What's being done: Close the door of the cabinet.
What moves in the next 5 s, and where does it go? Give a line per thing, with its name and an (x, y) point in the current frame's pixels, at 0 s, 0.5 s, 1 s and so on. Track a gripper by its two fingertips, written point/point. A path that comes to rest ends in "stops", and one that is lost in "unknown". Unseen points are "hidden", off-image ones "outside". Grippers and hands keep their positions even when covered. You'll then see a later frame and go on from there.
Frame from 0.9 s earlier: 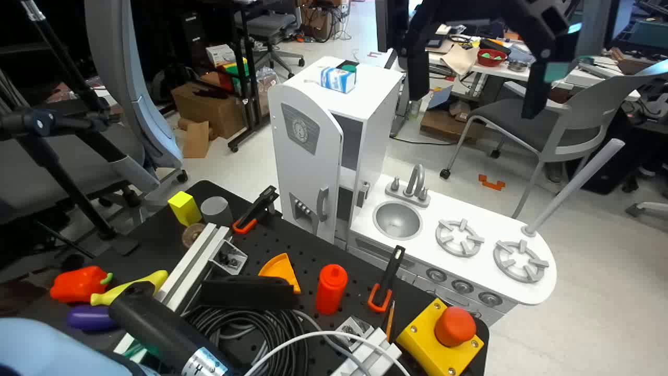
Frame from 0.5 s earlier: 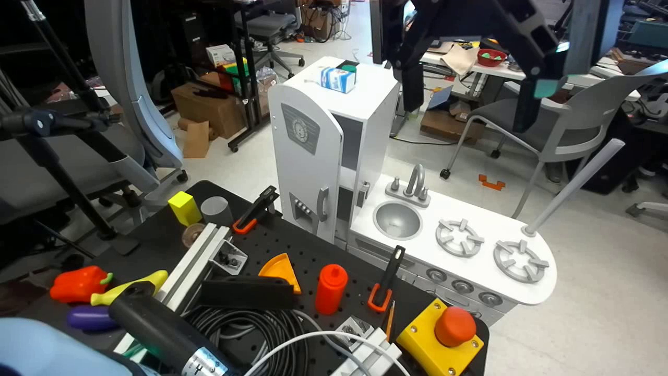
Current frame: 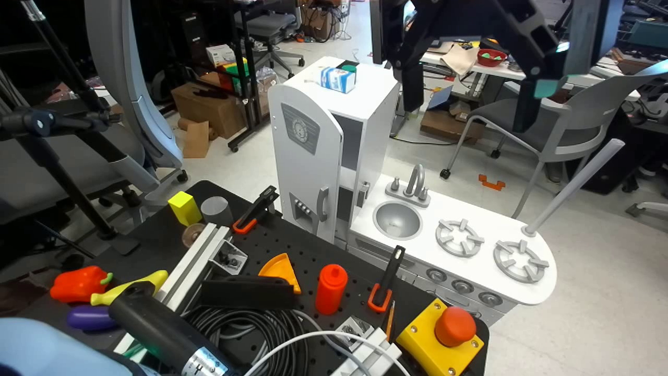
white toy fridge door: (306, 164) (306, 164) (306, 164) (306, 164) (306, 164) (306, 164) (306, 164) (307, 164) (313, 162) (318, 159) (318, 159)
gripper: (519, 127)/(418, 110) (522, 122)/(420, 106) (521, 123)/(422, 107) (522, 123)/(422, 107) (516, 127)/(418, 111) (425, 148)/(352, 140) (379, 161)/(329, 149) (372, 156)/(332, 147) (367, 139)/(332, 132) (374, 140)/(343, 135) (376, 122)/(343, 119)

